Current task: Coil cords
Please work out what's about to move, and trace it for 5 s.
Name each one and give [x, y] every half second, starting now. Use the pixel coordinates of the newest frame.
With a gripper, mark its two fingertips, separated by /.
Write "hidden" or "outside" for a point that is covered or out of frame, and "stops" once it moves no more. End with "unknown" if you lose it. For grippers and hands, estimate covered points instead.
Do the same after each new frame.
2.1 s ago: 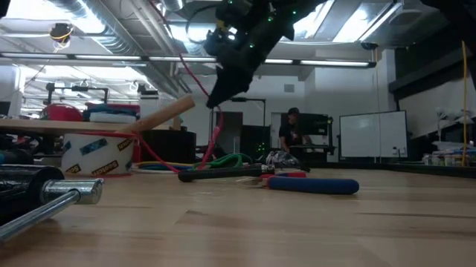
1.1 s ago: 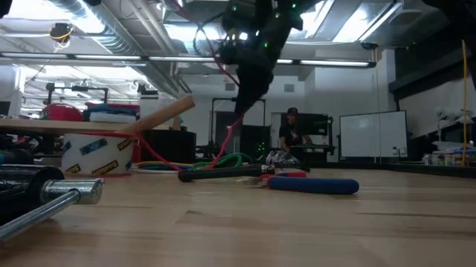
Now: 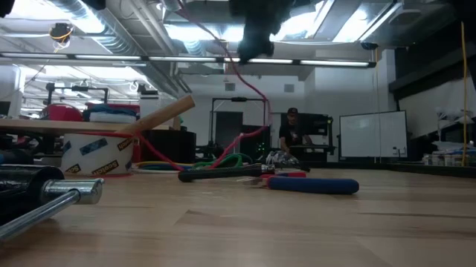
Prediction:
red cord: [234, 137] [237, 138] [234, 136] [238, 139] [239, 141] [236, 141] [235, 140] [237, 139] [238, 138] [252, 136] [271, 133]
black spool: hidden hidden [177, 1] [219, 2] [254, 9] [279, 25] [295, 32] [297, 26] [298, 19] [306, 8] [314, 1]
robot's left gripper: outside outside outside outside [255, 21]/[255, 21] [281, 31]/[281, 31] [282, 27]/[282, 27] [282, 23]/[282, 23] [282, 23]/[282, 21] [284, 12]/[285, 2] [283, 21]/[284, 11]
robot's right gripper: [239, 56]/[241, 65] outside outside [337, 6]/[336, 15] [342, 73]/[340, 79] [337, 78]/[335, 84] [324, 29]/[318, 42] [306, 35]/[302, 48] [302, 37]/[302, 38] [312, 18]/[312, 18] [324, 4]/[324, 4]

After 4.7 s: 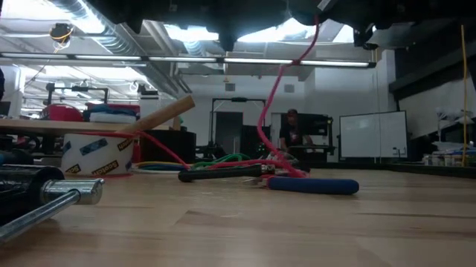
red cord: [262, 135] [277, 132] [284, 131] [284, 131] [290, 130] [294, 129] [296, 128] [292, 129] [284, 131] [277, 133] [272, 133]
black spool: [311, 2] [317, 0] hidden hidden hidden hidden hidden hidden hidden hidden [317, 29]
robot's left gripper: [283, 18]/[284, 8] [282, 23]/[283, 13] [286, 64]/[289, 57] [288, 60]/[290, 51] [293, 58]/[296, 48] [298, 62]/[302, 52] [298, 61]/[302, 51] [298, 60]/[302, 50] [297, 63]/[301, 53] [293, 78]/[294, 77] [279, 74]/[279, 74]
robot's right gripper: [319, 12]/[319, 12] [325, 3]/[325, 3] outside outside outside outside outside outside outside outside [322, 42]/[322, 42]

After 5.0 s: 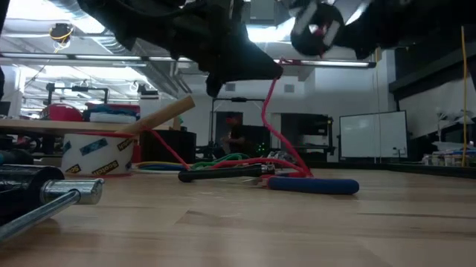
red cord: [272, 133] [276, 131] [274, 139] [269, 136] [272, 141] [273, 140] [273, 138] [275, 142] [285, 145] [299, 145] [292, 131]
black spool: [317, 29] [319, 67] [316, 76] [282, 84] [254, 55] [250, 37] [269, 29] [290, 16] [297, 6] [299, 0] hidden
robot's left gripper: [279, 74]/[279, 74] [274, 68]/[274, 68] [282, 45]/[282, 45] [291, 34]/[291, 34] [288, 48]/[288, 48] [286, 54]/[286, 54] [271, 76]/[271, 76] [266, 80]/[267, 79] [266, 83]/[271, 79] [295, 88]/[304, 78] [321, 91]/[331, 80]
robot's right gripper: [322, 42]/[322, 42] [326, 70]/[326, 70] [326, 84]/[326, 84] [293, 91]/[293, 91] [264, 63]/[264, 63] [259, 53]/[259, 53] [275, 42]/[275, 42] [304, 25]/[304, 25] [302, 16]/[302, 16] outside outside

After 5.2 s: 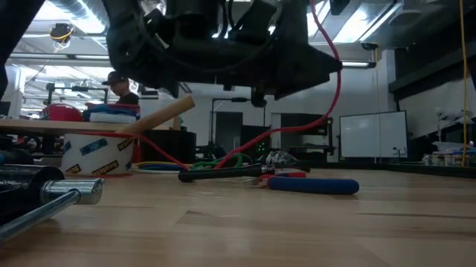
red cord: [290, 128] [289, 125] [275, 136] [258, 131] [247, 120] [241, 117] [236, 117] [231, 117] [231, 116] [249, 119] [273, 115]
black spool: hidden hidden [301, 0] [321, 24] [316, 75] [291, 95] [265, 81] [257, 50] [278, 24] [285, 4] [292, 10]
robot's left gripper: [328, 77]/[339, 68] [337, 78]/[343, 74] [331, 83]/[331, 83] [293, 98]/[293, 98] [290, 76]/[290, 76] [295, 67]/[295, 67] [292, 69]/[292, 69] [275, 82]/[275, 82] [264, 85]/[265, 85] [262, 86]/[269, 86] [263, 84]/[272, 82]
robot's right gripper: outside outside outside [330, 27]/[330, 27] [326, 77]/[326, 77] [304, 103]/[304, 103] [274, 88]/[274, 88] [262, 65]/[262, 65] [279, 39]/[279, 39] [280, 24]/[280, 24] [296, 25]/[296, 25]

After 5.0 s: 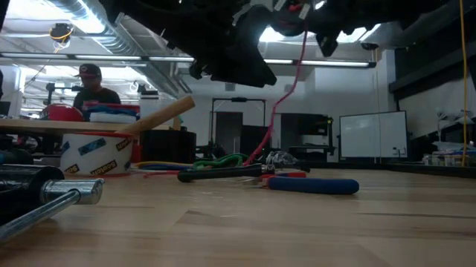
red cord: [273, 115] [288, 113] [294, 112] [295, 111] [283, 113] [274, 117] [272, 121] [272, 122] [273, 122] [275, 119] [276, 112]
black spool: [292, 10] [295, 4] [296, 1] [297, 2] [307, 36] [315, 76] [317, 103] [298, 110] [265, 102] [250, 85] [247, 61]
robot's left gripper: [263, 84]/[272, 82] [276, 95]/[285, 89] [286, 115]/[295, 109] [294, 114]/[297, 112] [279, 125]/[280, 125] [254, 118]/[255, 118] [259, 101]/[259, 101] [274, 78]/[274, 78] [277, 75]/[277, 75] [278, 82]/[278, 82] [277, 81]/[277, 81]
robot's right gripper: [296, 25]/[296, 25] [303, 10]/[303, 10] [302, 11]/[302, 11] [302, 11]/[302, 11] [311, 38]/[311, 38] [336, 84]/[336, 84] [336, 107]/[336, 107] [303, 120]/[303, 120] [272, 115]/[272, 115] [252, 84]/[252, 84] [249, 75]/[249, 75]

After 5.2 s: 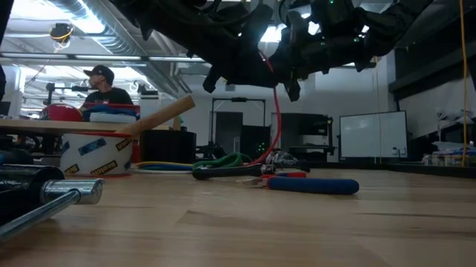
red cord: [277, 110] [272, 109] [266, 108] [287, 103] [347, 93] [343, 91] [331, 85] [332, 83] [329, 79] [322, 94] [316, 108]
black spool: [245, 52] [265, 52] [284, 52] [301, 40] [315, 10] [317, 1] [315, 0] hidden hidden [317, 6] [324, 36]
robot's left gripper: [276, 83]/[276, 83] [270, 94]/[270, 94] [260, 103]/[260, 103] [261, 100]/[262, 99] [265, 93]/[272, 90] [296, 86]/[306, 78] [324, 78]/[333, 67] [328, 84]/[337, 74] [326, 84]/[335, 74] [328, 92]/[329, 92] [308, 138]/[308, 138]
robot's right gripper: [249, 74]/[249, 74] [250, 57]/[250, 57] [280, 61]/[280, 61] [310, 54]/[310, 54] [321, 22]/[321, 22] [325, 13]/[325, 13] [322, 3]/[322, 3] [319, 1]/[319, 1] outside [318, 1]/[318, 1] [335, 52]/[335, 52]

